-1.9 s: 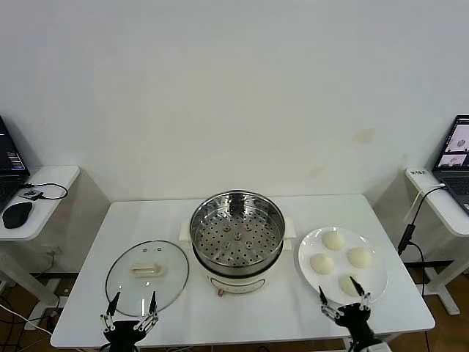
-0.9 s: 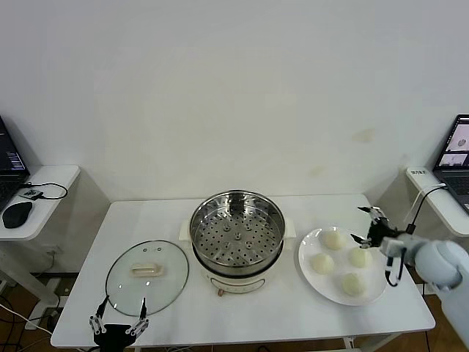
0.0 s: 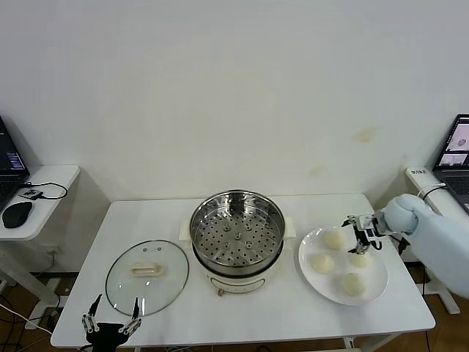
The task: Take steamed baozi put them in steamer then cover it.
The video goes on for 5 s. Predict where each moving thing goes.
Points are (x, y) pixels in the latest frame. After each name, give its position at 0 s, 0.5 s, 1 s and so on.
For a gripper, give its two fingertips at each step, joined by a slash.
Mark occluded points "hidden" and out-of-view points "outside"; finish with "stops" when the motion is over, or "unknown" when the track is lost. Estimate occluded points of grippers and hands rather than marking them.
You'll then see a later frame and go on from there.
white baozi: (333, 240) (333, 240) (331, 238) (318, 213) (305, 188) (263, 192) (233, 203) (234, 210) stops
robot's left gripper: (100, 295)/(136, 298) (98, 295)/(133, 298) (98, 295)/(133, 297) (98, 293)/(134, 296) (100, 289)/(135, 292) (93, 288)/(129, 291) (91, 287)/(128, 290) (93, 287)/(129, 289) (90, 284)/(127, 287) (95, 280)/(132, 284) (95, 282)/(132, 286)
robot's right gripper: (341, 229)/(347, 253) (333, 229)/(338, 252) (333, 233)/(336, 249) (334, 219)/(338, 234) (302, 179)/(307, 195) (240, 184)/(249, 200) (228, 203)/(242, 213) (226, 210)/(245, 219) (234, 197)/(255, 214) (294, 195)/(308, 220) (332, 224)/(343, 252)

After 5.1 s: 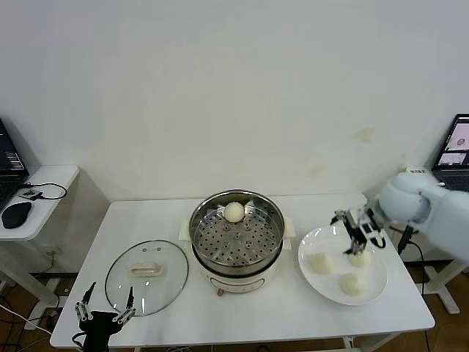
white baozi: (322, 263) (322, 263) (322, 263) (322, 257) (320, 232) (277, 202) (226, 215) (212, 229) stops
robot's left gripper: (94, 283)/(131, 287) (89, 286)/(125, 289) (89, 286)/(125, 290) (89, 286)/(125, 290) (93, 283)/(129, 286) (89, 279)/(125, 283) (85, 279)/(122, 282) (86, 278)/(123, 281) (89, 276)/(126, 279) (95, 279)/(131, 283) (95, 282)/(131, 286)
robot's right gripper: (333, 231)/(344, 258) (331, 249)/(340, 275) (319, 251)/(327, 275) (319, 254)/(325, 273) (321, 219)/(327, 239) (267, 192)/(272, 213) (222, 210)/(225, 230) (211, 221)/(213, 243) (238, 205)/(244, 231) (313, 213)/(324, 241) (347, 249)/(358, 278)

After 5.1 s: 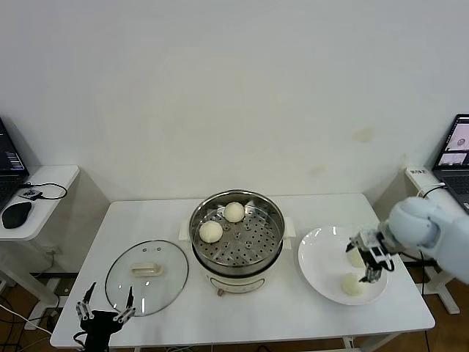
white baozi: (353, 284) (353, 284) (352, 283) (350, 278) (340, 261) (298, 247) (256, 233) (239, 233) (238, 242) (238, 251) (238, 251)
robot's left gripper: (95, 282)/(130, 287) (93, 285)/(128, 288) (92, 285)/(128, 288) (92, 284)/(127, 288) (94, 281)/(129, 285) (92, 279)/(128, 283) (85, 280)/(121, 283) (84, 282)/(121, 284) (85, 282)/(122, 284) (84, 279)/(121, 281) (88, 275)/(125, 278)
robot's right gripper: (348, 255)/(359, 284) (351, 270)/(362, 298) (351, 272)/(360, 299) (349, 275)/(356, 295) (343, 246)/(349, 266) (301, 193)/(307, 214) (244, 209)/(255, 227) (228, 234)/(246, 248) (229, 244)/(250, 257) (236, 217)/(259, 237) (301, 203)/(316, 230)

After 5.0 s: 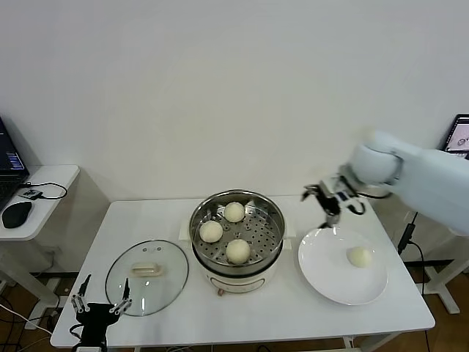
white baozi: (359, 257) (359, 257) (359, 257) (359, 257) (357, 254) (322, 228) (286, 202) (269, 210) (256, 225) stops
robot's right gripper: (301, 203)/(316, 230) (354, 227)/(364, 254) (366, 242)/(375, 268) (356, 247)/(364, 271) (355, 249)/(360, 267) (348, 225)/(353, 243) (293, 188)/(297, 208) (259, 204)/(261, 224) (257, 217)/(259, 236) (256, 201)/(257, 227) (263, 184)/(256, 211)

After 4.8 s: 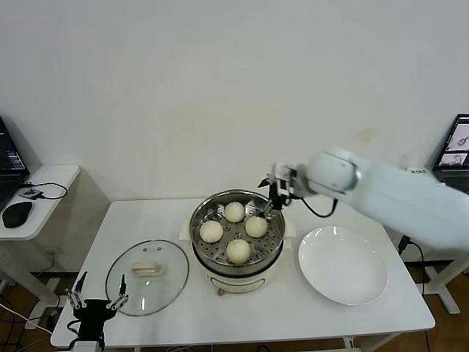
glass lid with cream handle: (147, 278) (147, 278) (147, 278) (147, 278) (147, 278) (147, 278) (147, 277) (144, 274) (141, 267) (137, 248) (142, 230)
robot's left gripper: (85, 272)/(121, 274) (87, 270)/(124, 272) (89, 261)/(121, 271) (118, 260)/(133, 278) (133, 261)/(142, 279) (137, 251)/(144, 269) (137, 244)/(144, 262) (141, 246)/(144, 257) (138, 248)/(139, 250) (116, 232)/(116, 234) (124, 204)/(125, 205)
robot's right gripper: (259, 190)/(257, 218) (271, 167)/(255, 193) (343, 190)/(313, 202) (405, 242)/(370, 243) (418, 262)/(381, 261) (421, 269)/(384, 266) (420, 272)/(383, 270) (416, 274)/(380, 272) (412, 275)/(376, 273) (401, 273)/(366, 274) (382, 272)/(348, 274)

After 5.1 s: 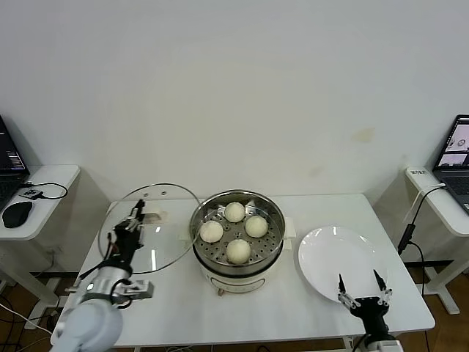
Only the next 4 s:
glass lid with cream handle: (150, 229) (194, 221) (227, 221) (237, 225) stops
robot's left gripper: (132, 201)/(133, 203) (181, 195)/(181, 197) (220, 191)/(220, 193) (234, 196)/(235, 198) (236, 198)/(236, 200) (237, 202)/(237, 204) (234, 196)/(235, 209) (208, 202)/(223, 223) (144, 242)/(180, 251)
robot's right gripper: (379, 272)/(345, 274) (369, 273)/(337, 276) (368, 276)/(336, 279) (365, 277)/(333, 281) (363, 279)/(331, 283) (361, 280)/(330, 285) (359, 280)/(328, 285) (355, 282)/(324, 287) (352, 284)/(321, 290)

